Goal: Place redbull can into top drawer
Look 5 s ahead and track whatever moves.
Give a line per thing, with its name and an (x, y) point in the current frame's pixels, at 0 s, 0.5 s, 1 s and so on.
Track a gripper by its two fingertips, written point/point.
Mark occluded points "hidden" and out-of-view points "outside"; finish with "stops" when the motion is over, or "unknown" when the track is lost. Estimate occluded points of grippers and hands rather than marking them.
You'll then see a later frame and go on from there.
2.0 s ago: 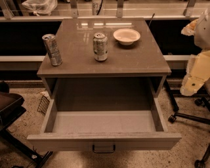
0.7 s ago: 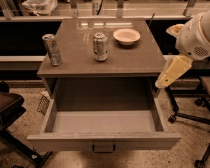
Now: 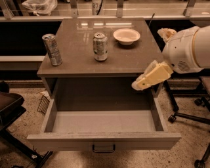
robot gripper: (134, 86)/(159, 31) (122, 84)/(152, 33) (118, 84)/(150, 34) (107, 82)/(140, 35) (82, 76)/(116, 38) (61, 65)/(96, 31) (40, 58)/(75, 24) (42, 53)/(73, 25) (45, 49)/(74, 26) (44, 50)/(65, 32) (42, 50)/(57, 39)

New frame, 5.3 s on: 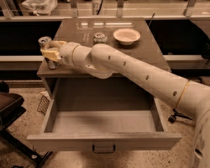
slim Red Bull can: (49, 53) (50, 46) (57, 43) (71, 54) (82, 73) (86, 78) (85, 83) (82, 93) (79, 102) (80, 108) (80, 110)
robot gripper: (42, 51)/(51, 43) (42, 44)/(52, 36) (49, 41)/(60, 31) (65, 54)/(75, 41) (77, 74)/(87, 59) (81, 81)/(90, 66) (80, 85)/(89, 71) (78, 95)/(85, 81) (76, 105)/(81, 92) (77, 111)/(83, 97) (77, 113)/(82, 100)

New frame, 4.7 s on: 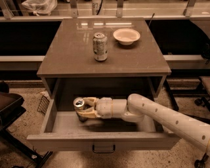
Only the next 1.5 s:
robot gripper: (78, 113)/(83, 99) (77, 113)/(82, 100) (77, 118)/(82, 98) (78, 126)/(83, 94)

